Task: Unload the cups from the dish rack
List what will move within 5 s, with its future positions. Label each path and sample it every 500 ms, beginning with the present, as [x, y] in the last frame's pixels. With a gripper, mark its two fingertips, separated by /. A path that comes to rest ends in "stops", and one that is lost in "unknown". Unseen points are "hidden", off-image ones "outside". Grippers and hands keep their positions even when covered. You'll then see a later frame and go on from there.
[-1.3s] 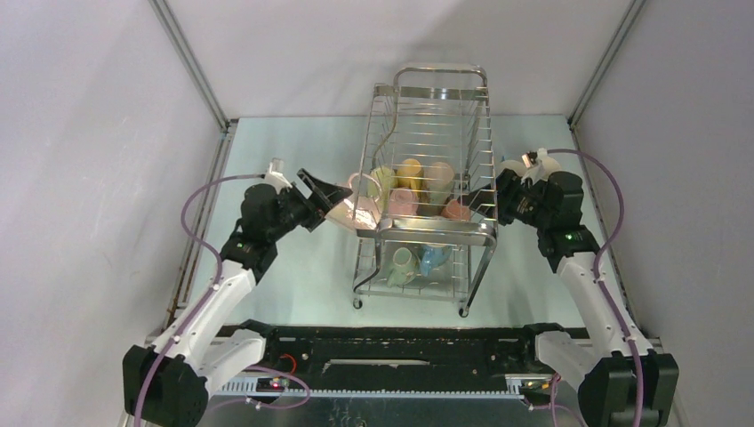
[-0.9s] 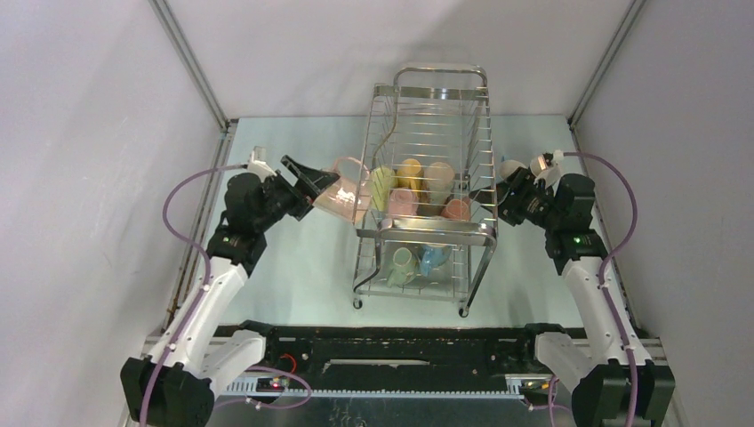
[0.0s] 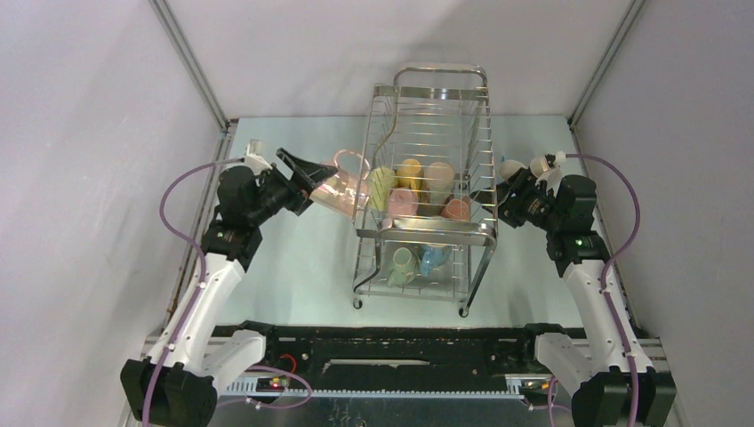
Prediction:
large pale pink mug: [342, 190] [350, 205] [359, 219] [368, 234] [371, 244] [372, 250] [372, 256] stops
robot's left gripper: [323, 188]/[335, 168] [344, 207]/[356, 189] [356, 222]/[369, 204] [356, 233]/[372, 215] [355, 241]/[375, 230] [348, 242]/[371, 236] [348, 249]/[372, 246] [349, 250]/[374, 250] [349, 248]/[375, 250] [351, 248]/[376, 251] [356, 250]/[381, 252]
robot's right gripper: [473, 194]/[484, 204] [473, 196]/[484, 206] [473, 199]/[485, 208] [472, 200]/[484, 210] [466, 203]/[479, 212] [463, 203]/[476, 212] stops

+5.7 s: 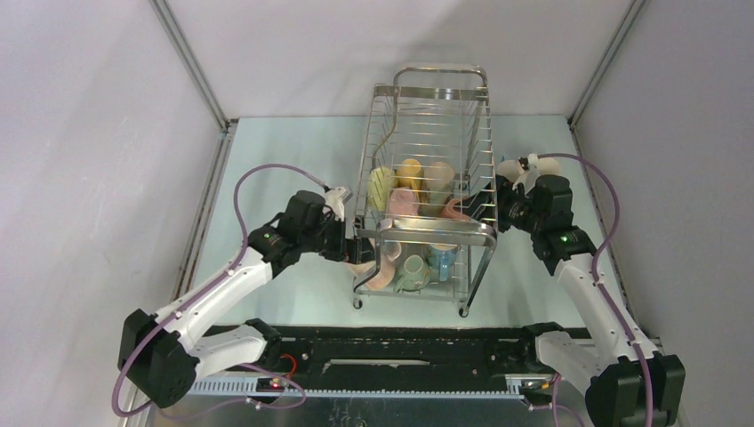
large pale pink mug: [375, 267] [376, 260] [381, 251] [388, 243] [396, 234] [403, 226] [404, 221] [401, 218] [402, 214] stops
robot's left gripper: [353, 251]/[377, 255] [355, 233]/[380, 240] [363, 224]/[387, 232] [373, 212]/[394, 217] [387, 210]/[404, 211] [391, 208]/[407, 205] [392, 205]/[408, 199] stops
robot's right gripper: [455, 206]/[470, 213] [454, 204]/[468, 211] [456, 205]/[469, 211] [451, 203]/[460, 203] [434, 211]/[439, 208] [429, 205]/[433, 202] [425, 200]/[427, 199] [423, 201]/[423, 201] [426, 202]/[425, 203] stops

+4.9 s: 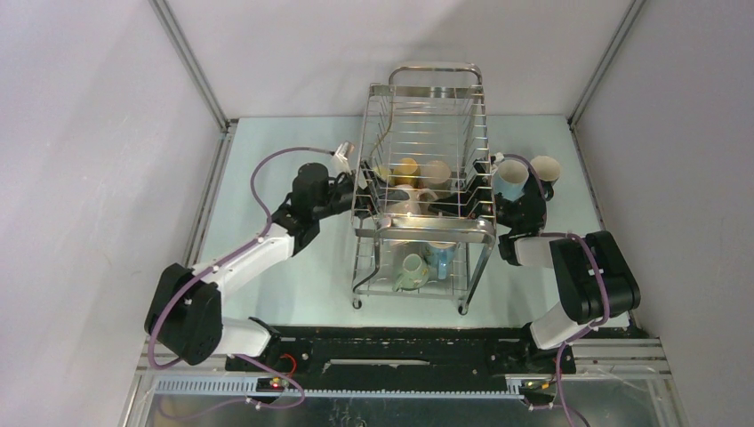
large pale pink mug: [404, 212] [405, 212] [404, 209] [409, 212] [414, 216] [417, 215] [426, 203] [441, 194] [459, 196] [476, 201] [493, 204]
robot's left gripper: [392, 203]/[406, 194] [393, 206]/[405, 195] [391, 200]/[400, 186] [385, 198]/[395, 184] [383, 197]/[393, 183] [383, 200]/[393, 186] [382, 201]/[393, 188] [381, 201]/[391, 188] [377, 199]/[388, 186] [371, 198]/[382, 186] [347, 191]/[360, 180]
robot's right gripper: [431, 203]/[430, 204] [431, 203]/[430, 204] [431, 198]/[430, 199] [433, 195]/[432, 197] [438, 193]/[437, 195] [433, 193]/[432, 194] [436, 183]/[436, 183] [452, 170]/[451, 171] [470, 168]/[469, 169] [488, 170]/[488, 171] [507, 172]/[506, 173]

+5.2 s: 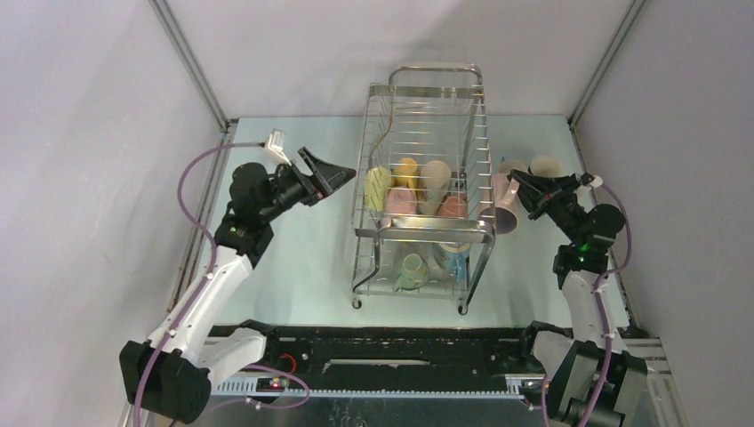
large pale pink mug: [501, 204] [509, 185] [518, 162] [525, 136] [522, 127] [519, 117] [515, 110] [507, 106] [500, 102] [479, 89] [408, 95]
robot's left gripper: [338, 181]/[354, 171] [327, 159]/[346, 152] [343, 110]/[367, 113] [392, 83]/[423, 98] [456, 97]/[491, 123] [470, 101]/[504, 127] [482, 98]/[509, 115] [493, 104]/[495, 105] [487, 101]/[488, 101] [456, 85]/[457, 85] [347, 56]/[348, 56]
robot's right gripper: [512, 171]/[511, 172] [521, 153]/[520, 154] [533, 123]/[532, 124] [552, 89]/[551, 90] [569, 64]/[568, 65] [557, 62]/[556, 63] [530, 66]/[529, 67] [526, 65]/[525, 66] [527, 55]/[508, 77] [519, 63]/[494, 91] [504, 83]/[494, 109]

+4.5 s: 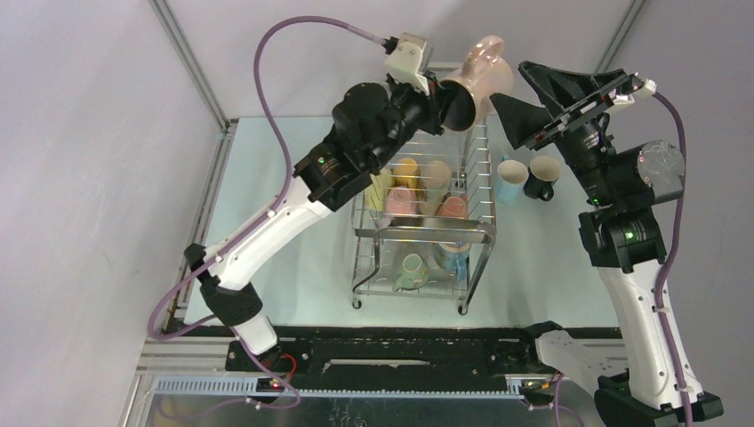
large pale pink mug: [476, 87] [403, 96] [330, 105] [318, 138] [324, 157] [329, 166] [329, 170] stops
robot's left gripper: [453, 84]/[454, 84] [339, 55]/[340, 55] [286, 90]/[287, 90] [301, 149]/[302, 149] [311, 169]/[312, 169] [315, 171]/[316, 171] [315, 177]/[317, 176] [309, 169]/[326, 164] [299, 133]/[329, 122] [293, 159]/[322, 146] [294, 183]/[322, 174]
robot's right gripper: [519, 64]/[494, 92] [505, 84]/[497, 109] [542, 105]/[544, 129] [519, 147]/[531, 173] [495, 167]/[517, 188] [485, 185]/[508, 205] [482, 188]/[505, 206] [479, 192]/[503, 209] [469, 207]/[493, 223] [457, 205]/[481, 219] [449, 219]/[474, 229]

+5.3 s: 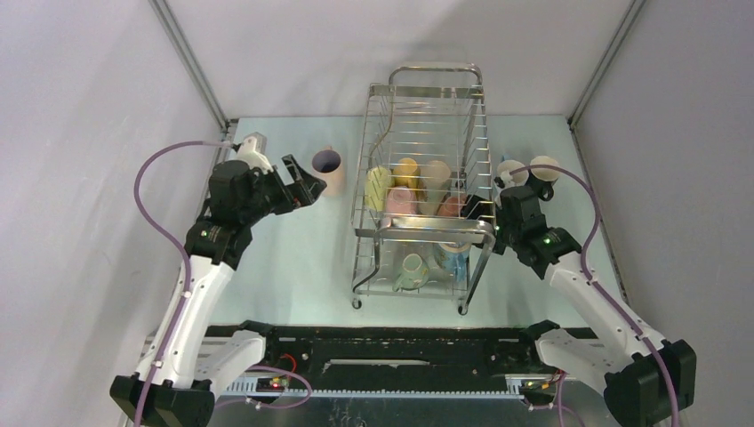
blue patterned mug: [454, 257] [454, 257] [451, 257] [451, 257] [451, 257] [451, 257] [452, 257] [459, 258] [460, 258] [479, 248] [499, 236]
robot's left gripper: [295, 191]/[323, 183] [297, 196]/[325, 188] [297, 197]/[325, 189] [298, 200]/[326, 192] [299, 200]/[327, 193] [301, 203]/[329, 196] stops
robot's right gripper: [445, 233]/[471, 241] [445, 249]/[470, 255] [444, 264]/[462, 270] [443, 265]/[456, 270] [443, 264]/[451, 267] [443, 265]/[448, 266] [444, 263]/[447, 263] [449, 260]/[452, 260] [450, 250]/[452, 250] [463, 235]/[465, 236] [482, 224]/[485, 226]

